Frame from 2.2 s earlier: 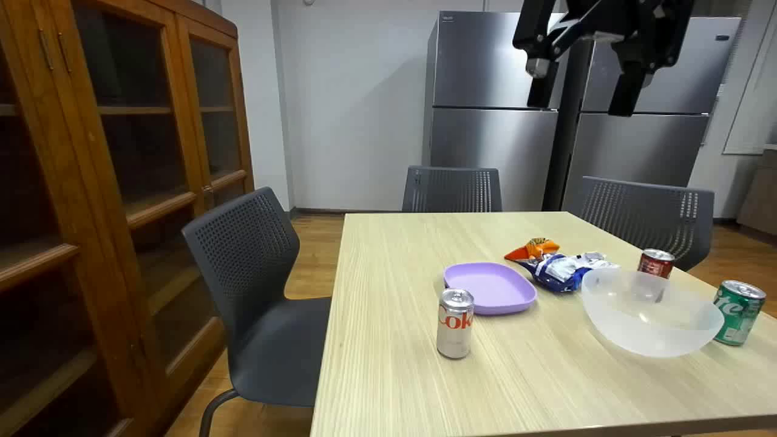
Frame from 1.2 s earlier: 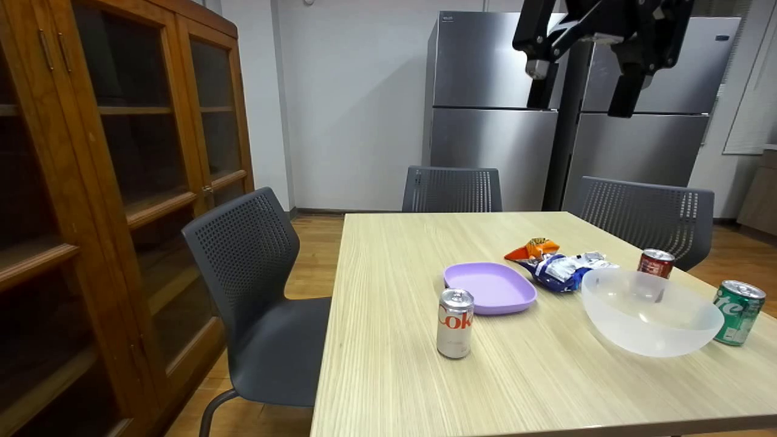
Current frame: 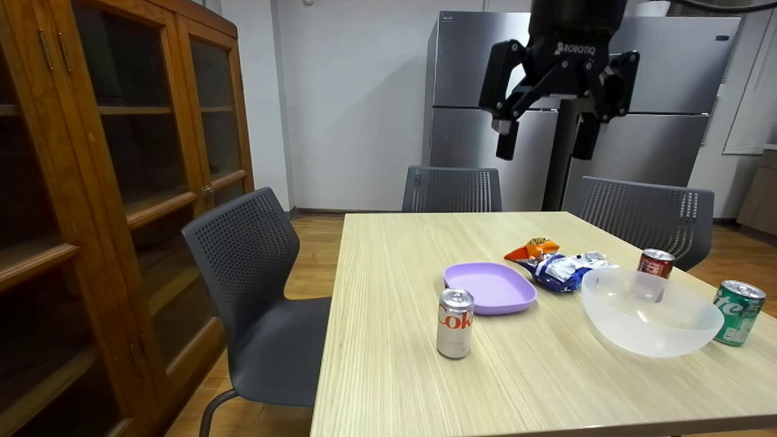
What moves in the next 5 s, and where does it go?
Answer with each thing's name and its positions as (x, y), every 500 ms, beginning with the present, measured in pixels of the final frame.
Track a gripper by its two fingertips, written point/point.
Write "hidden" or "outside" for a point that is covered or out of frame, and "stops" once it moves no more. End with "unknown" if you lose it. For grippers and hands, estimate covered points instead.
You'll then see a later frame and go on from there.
gripper: (575, 157)/(508, 158) (545, 192)/(479, 199) (533, 227)/(466, 235) (532, 239)/(465, 246) (534, 252)/(468, 261) (524, 282)/(462, 292) (509, 298)/(450, 307) (499, 306)/(444, 316) (490, 308)/(438, 317) (482, 309)/(432, 316) (474, 312)/(442, 318)

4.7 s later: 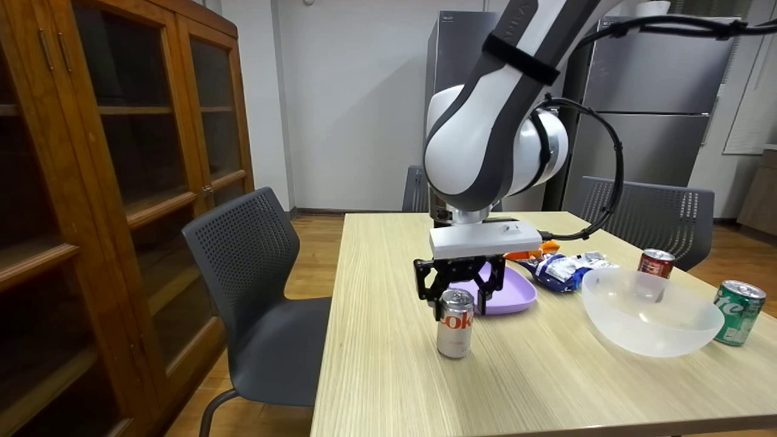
silver Diet Coke can: (455, 324) (457, 305) (459, 285) (464, 265) (478, 249) (474, 261) (473, 262) (469, 267) stops
gripper: (479, 310)/(437, 317) (474, 312)/(441, 318) (467, 289)/(434, 293) (483, 254)/(452, 256) (494, 244)/(465, 244) (489, 256)/(461, 255) (489, 258)/(461, 256) (484, 262)/(457, 260) (490, 252)/(450, 248) (503, 228)/(462, 223) (533, 217)/(490, 211)

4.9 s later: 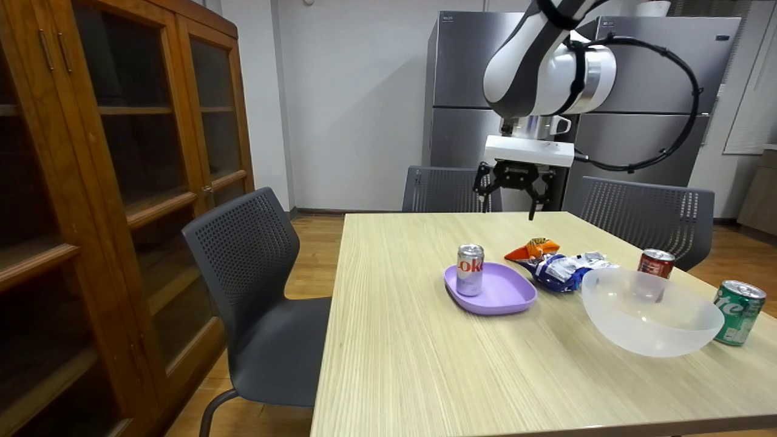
blue and white snack bag: (555, 272) (555, 272) (555, 272) (555, 272) (555, 272) (555, 272) (555, 272) (550, 270) (543, 266) (542, 261) (545, 246)
gripper: (528, 218)/(486, 212) (556, 218)/(513, 213) (559, 223)/(515, 218) (573, 236)/(529, 230) (571, 247)/(529, 238) (566, 256)/(527, 245) (562, 261)/(526, 249) (549, 262)/(531, 256) (540, 258)/(539, 258) (539, 252)/(538, 252) (539, 236)/(539, 236)

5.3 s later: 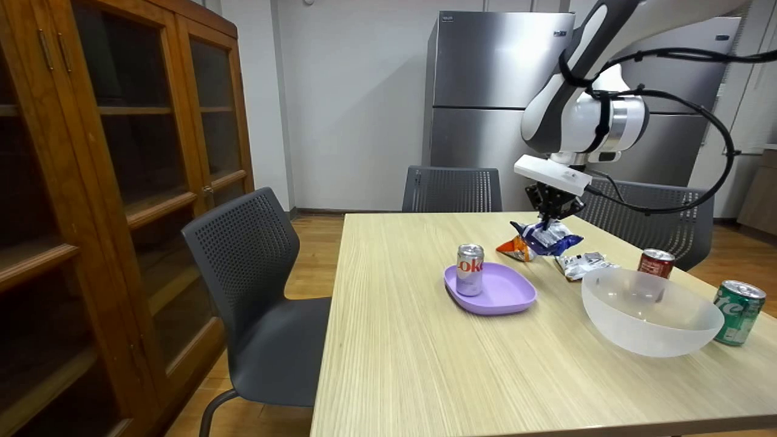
blue and white snack bag: (546, 238) (575, 235) (609, 243) (625, 264) (629, 285) (627, 292) (625, 299) stops
gripper: (545, 228)/(545, 228) (572, 223)/(571, 223) (607, 232)/(606, 232) (621, 250)/(620, 250) (625, 272)/(624, 272) (620, 283)/(619, 283) (619, 285)/(618, 285) (631, 278)/(603, 274) (640, 247)/(588, 241) (628, 222)/(579, 217) (628, 225)/(579, 219)

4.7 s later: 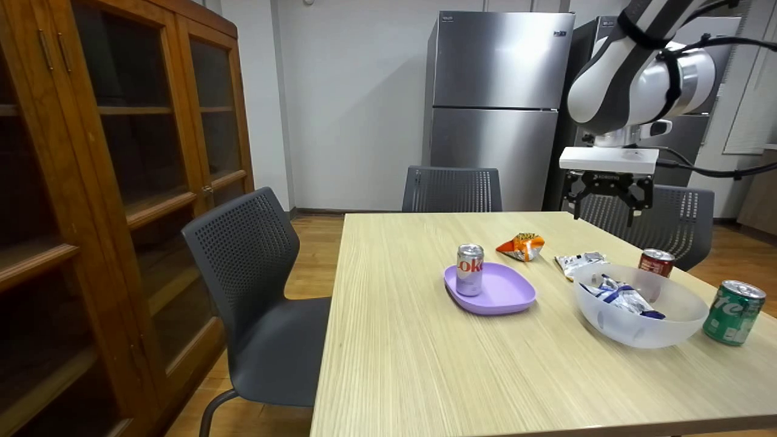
gripper: (628, 224)/(579, 219) (626, 226)/(577, 221) (601, 226)/(556, 220) (578, 229)/(538, 220) (559, 233)/(526, 221) (549, 239)/(522, 224) (544, 241)/(519, 226) (536, 243)/(519, 232) (528, 241)/(525, 239) (527, 240)/(527, 240) (528, 228)/(528, 227)

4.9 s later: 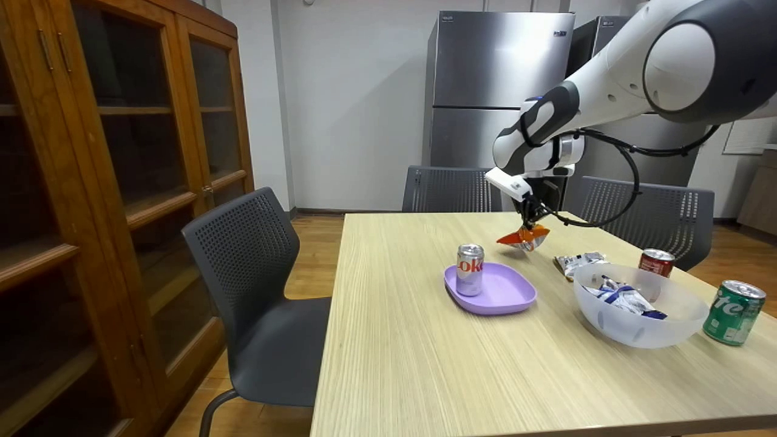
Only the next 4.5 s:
orange snack bag: (526, 237) (535, 224) (555, 216) (582, 225) (608, 233) (617, 247) (620, 260) (612, 267) stops
gripper: (528, 230)/(528, 230) (537, 217)/(537, 216) (556, 208)/(556, 208) (582, 211)/(582, 211) (607, 221)/(606, 221) (624, 237)/(623, 237) (620, 249)/(620, 248) (612, 258)/(611, 258) (612, 258)/(611, 258) (627, 257)/(609, 256)

